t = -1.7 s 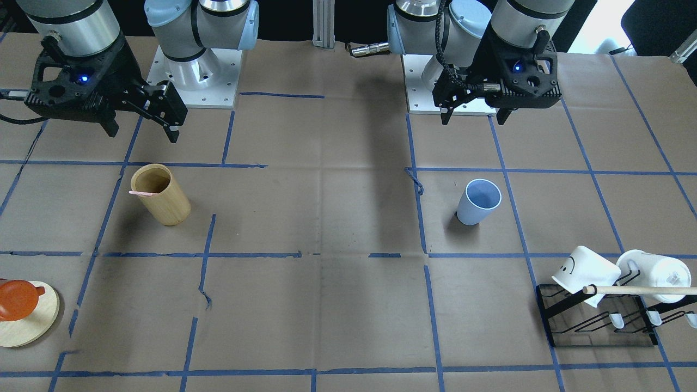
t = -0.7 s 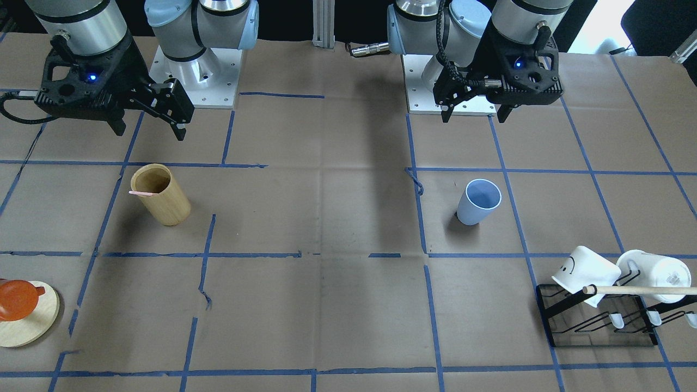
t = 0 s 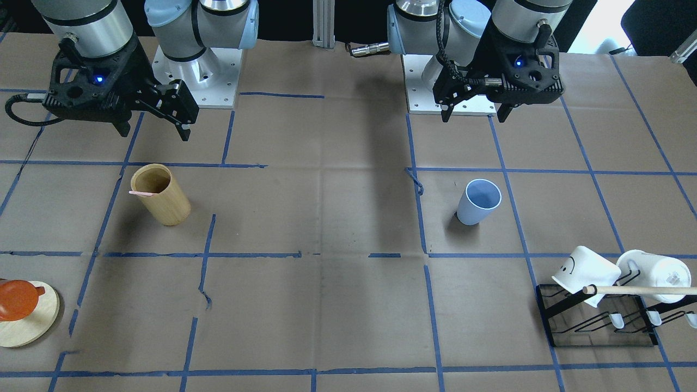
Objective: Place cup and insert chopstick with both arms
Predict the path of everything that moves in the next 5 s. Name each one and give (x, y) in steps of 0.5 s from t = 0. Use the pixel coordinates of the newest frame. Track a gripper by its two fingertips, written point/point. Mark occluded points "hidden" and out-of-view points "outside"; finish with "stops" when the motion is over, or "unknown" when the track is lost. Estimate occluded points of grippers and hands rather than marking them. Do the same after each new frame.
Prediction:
light blue cup: (478, 203) (478, 203) (478, 203) (478, 203) (478, 203) (478, 203) (478, 203) (466, 206) (438, 216) (411, 225) (379, 230)
robot's left gripper: (496, 120)/(445, 119) (496, 120)/(445, 119) (496, 120)/(445, 119) (495, 120)/(445, 119) (490, 145)/(443, 145) (479, 177)/(438, 179) (473, 187)/(436, 188) (463, 195)/(444, 195) (457, 201)/(455, 201) (431, 209)/(429, 210) (347, 229)/(345, 230)
robot's right gripper: (185, 137)/(129, 133) (185, 138)/(129, 133) (185, 138)/(129, 134) (183, 140)/(127, 136) (168, 143)/(111, 140) (110, 156)/(53, 156) (117, 178)/(63, 177) (143, 187)/(94, 187) (156, 192)/(108, 191) (150, 196)/(116, 195) (134, 198)/(131, 198)

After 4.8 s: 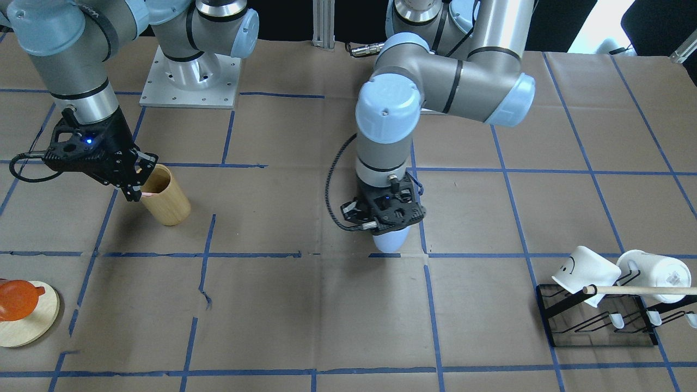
light blue cup: (392, 231) (352, 230) (323, 229) stops
pink chopstick: (151, 195) (145, 191) (142, 180) (146, 153) (159, 148) hidden hidden hidden hidden hidden hidden
robot's left gripper: (376, 224)/(373, 225) (318, 229)/(317, 230) (305, 229)/(303, 230) (319, 220)/(293, 230) (384, 172)/(336, 179) (449, 143)/(396, 142) (475, 134)/(422, 133) (482, 128)/(430, 126) stops
robot's right gripper: (137, 198)/(130, 198) (128, 197)/(125, 197) (107, 183)/(104, 183) (97, 149)/(93, 149) (135, 154)/(131, 154) (185, 188)/(181, 187) (271, 219)/(267, 218) (300, 243)/(296, 243) (302, 254)/(299, 254) (303, 257)/(299, 257) (318, 257)/(283, 254)

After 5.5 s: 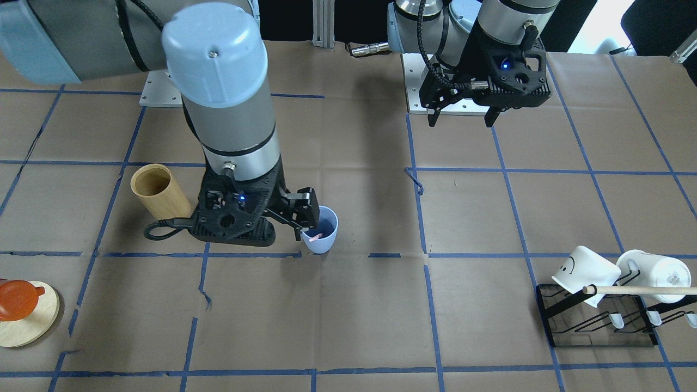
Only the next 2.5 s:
robot's right gripper: (293, 234)/(236, 229) (211, 180)/(150, 178) (192, 165)/(133, 163) (180, 158)/(121, 155) stops

